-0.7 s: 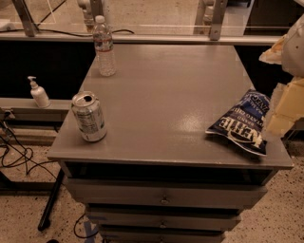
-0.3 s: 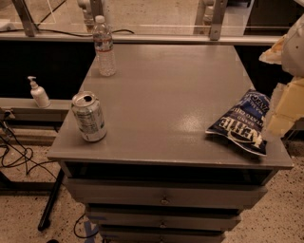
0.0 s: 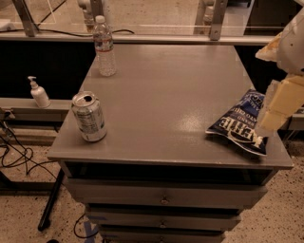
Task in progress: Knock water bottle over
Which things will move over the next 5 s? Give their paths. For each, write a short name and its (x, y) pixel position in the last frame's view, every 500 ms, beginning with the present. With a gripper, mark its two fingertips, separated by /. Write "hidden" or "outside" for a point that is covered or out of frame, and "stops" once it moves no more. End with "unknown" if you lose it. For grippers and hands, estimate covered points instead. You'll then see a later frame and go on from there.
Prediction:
clear plastic water bottle: (105, 48) (105, 48) (105, 48) (105, 48) (105, 48) (105, 48) (105, 48) (105, 48) (102, 49) (103, 49) (112, 47)
robot gripper: (259, 132)/(257, 56) (215, 111)/(220, 47) (168, 93)/(182, 39) (131, 77)/(146, 38) (114, 69)/(129, 37) (106, 66)/(120, 36) (101, 62)/(116, 36) (93, 59)/(108, 35) (90, 54)/(100, 37) (92, 49)/(98, 39) (102, 45)/(108, 37)

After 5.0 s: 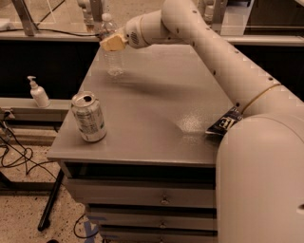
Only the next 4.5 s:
clear plastic water bottle: (112, 47) (125, 38) (138, 29) (150, 49) (159, 72) (161, 79) (163, 86) (165, 92) (165, 96) (166, 100)
robot gripper: (102, 45)/(108, 37) (115, 39)/(120, 30) (128, 32)/(133, 23) (140, 53)/(145, 41) (151, 77)/(154, 63) (154, 86)/(155, 71) (156, 95)/(156, 78) (158, 102)/(155, 82) (161, 105)/(152, 77) (166, 106)/(157, 70)

